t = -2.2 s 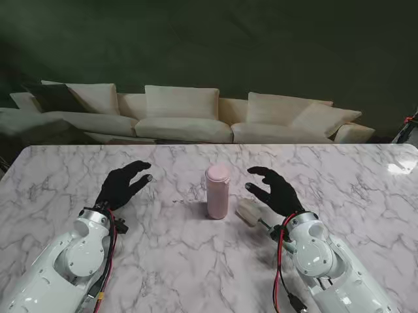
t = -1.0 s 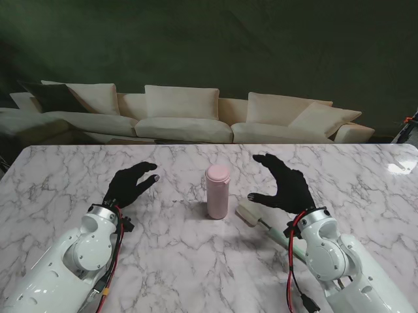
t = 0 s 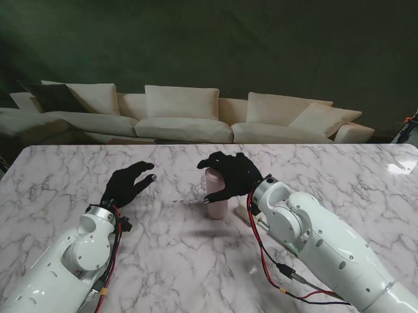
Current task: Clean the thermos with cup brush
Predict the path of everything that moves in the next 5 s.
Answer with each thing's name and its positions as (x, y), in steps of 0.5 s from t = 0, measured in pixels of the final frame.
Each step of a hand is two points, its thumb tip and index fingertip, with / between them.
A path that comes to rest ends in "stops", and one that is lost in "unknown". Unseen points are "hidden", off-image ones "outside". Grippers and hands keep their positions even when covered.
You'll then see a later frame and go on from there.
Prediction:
pink thermos body: (217, 196) (217, 196) (217, 197) (218, 193) (213, 183) (202, 176) (196, 175) (195, 176) (191, 178) stops
pink thermos lid: (217, 175) (216, 176) (218, 176) (221, 172) (219, 160) (210, 155) (205, 156) (203, 158) (199, 161) (196, 163) (199, 160)
left robot hand: (155, 177)/(154, 166) (156, 177)/(155, 166) (158, 178)/(157, 167) (166, 183)/(162, 165) (184, 195)/(176, 158) (200, 197)/(189, 156) (206, 193)/(193, 157) (209, 190)/(195, 160) (206, 192)/(191, 163) (201, 194)/(187, 162) (198, 195)/(186, 163)
right robot hand: (204, 200)/(197, 167) (204, 197)/(198, 175) (205, 194)/(201, 180) (206, 187)/(206, 175) (204, 173)/(206, 161) (193, 167)/(197, 155) (186, 168)/(189, 157) (182, 170)/(186, 160) (179, 170)/(181, 160) (177, 171)/(178, 150) (185, 169)/(188, 135)

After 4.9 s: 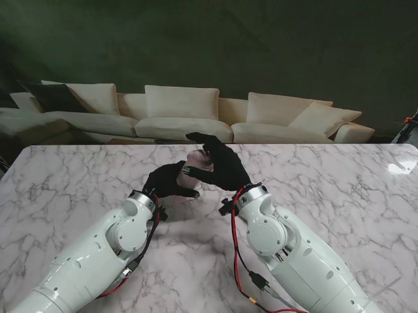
pink thermos body: (188, 177) (187, 180) (188, 185) stops
pink thermos lid: (199, 160) (202, 163) (206, 170) (208, 175) (207, 177) (208, 181) (210, 174) (210, 177) (210, 178) (208, 177) (208, 175)
left robot hand: (199, 195)/(187, 162) (195, 198)/(185, 165) (194, 204)/(189, 169) (194, 209)/(191, 172) (195, 210)/(193, 173) (193, 211)/(191, 174) (193, 207)/(191, 170) (193, 209)/(192, 172) (193, 211)/(192, 173) (192, 209)/(191, 171) (192, 207)/(190, 170)
right robot hand: (183, 170)/(186, 136) (195, 168)/(199, 134) (205, 176)/(211, 146) (202, 186)/(208, 163) (197, 186)/(199, 168) (192, 196)/(193, 186) (197, 181)/(193, 155) (201, 181)/(204, 156) (199, 192)/(196, 170) (196, 191)/(194, 181) (205, 185)/(205, 150)

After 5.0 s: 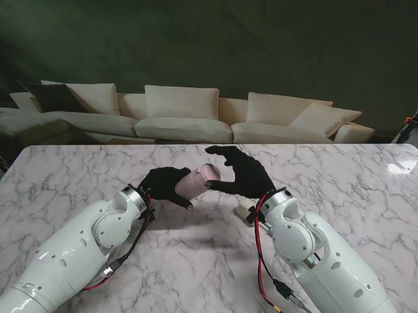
pink thermos lid: (208, 175) (208, 178) (210, 183) (209, 180) (209, 179) (209, 180) (209, 180) (210, 179) (211, 178) (210, 180) (209, 184)
right robot hand: (205, 185)/(205, 150) (202, 190)/(198, 166) (200, 196)/(197, 185) (205, 184)/(205, 156) (203, 185)/(203, 156) (199, 190)/(197, 167) (198, 192)/(195, 168) (201, 187)/(201, 156) (203, 187)/(206, 156) (197, 192)/(200, 170) (194, 200)/(193, 185)

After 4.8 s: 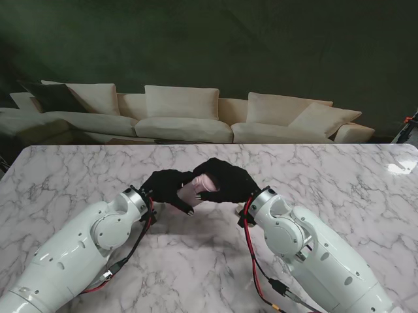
pink thermos lid: (208, 183) (209, 185) (211, 181) (209, 180) (209, 183) (209, 185) (210, 183) (231, 178) (266, 175) (282, 184) (285, 192)
right robot hand: (196, 196)/(193, 174) (194, 202)/(196, 192) (202, 185)/(207, 164) (198, 184)/(202, 165) (194, 191)/(193, 181) (197, 196)/(190, 183) (198, 194)/(193, 180) (219, 189)/(216, 178) (253, 185)/(250, 175) (272, 193)/(269, 184) (274, 200)/(273, 192)

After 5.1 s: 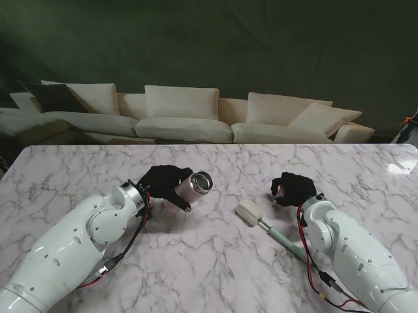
sponge cup brush with green handle: (275, 235) (275, 235) (275, 235) (275, 235) (275, 235) (274, 235) (273, 235) (276, 231) (283, 219) (288, 195) (281, 178)
left robot hand: (189, 210)/(192, 171) (189, 210)/(192, 171) (189, 209)/(191, 171) (185, 208)/(187, 170) (185, 210)/(188, 171) (186, 210)/(188, 171) (186, 209)/(189, 171) (187, 209)/(189, 171) (186, 209)/(190, 170) (191, 212)/(196, 173) (193, 215)/(200, 176)
right robot hand: (274, 201)/(274, 194) (270, 202)/(267, 188) (268, 208)/(274, 171) (266, 236)/(280, 209) (268, 248)/(280, 228) (267, 244)/(276, 231) (272, 241)/(274, 230) (273, 236)/(276, 225) (279, 225)/(281, 214) (282, 201)/(284, 189) (274, 185)/(276, 172)

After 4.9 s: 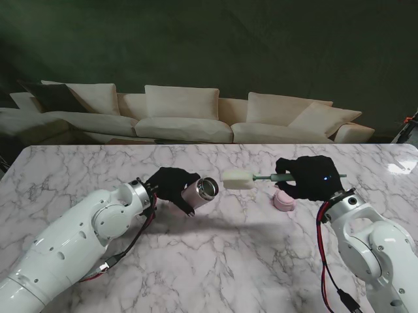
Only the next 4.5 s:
sponge cup brush with green handle: (283, 178) (270, 177) (267, 173) (266, 171) (266, 171) (274, 176) (274, 170) (271, 166) (267, 169) (263, 168)
right robot hand: (276, 185)/(279, 172) (265, 185)/(265, 172) (264, 179)/(262, 168) (265, 176)/(263, 166) (266, 177)/(265, 166) (266, 186)/(274, 171) (268, 176)/(275, 163) (264, 173)/(272, 160) (262, 175)/(268, 162) (261, 173)/(266, 159)

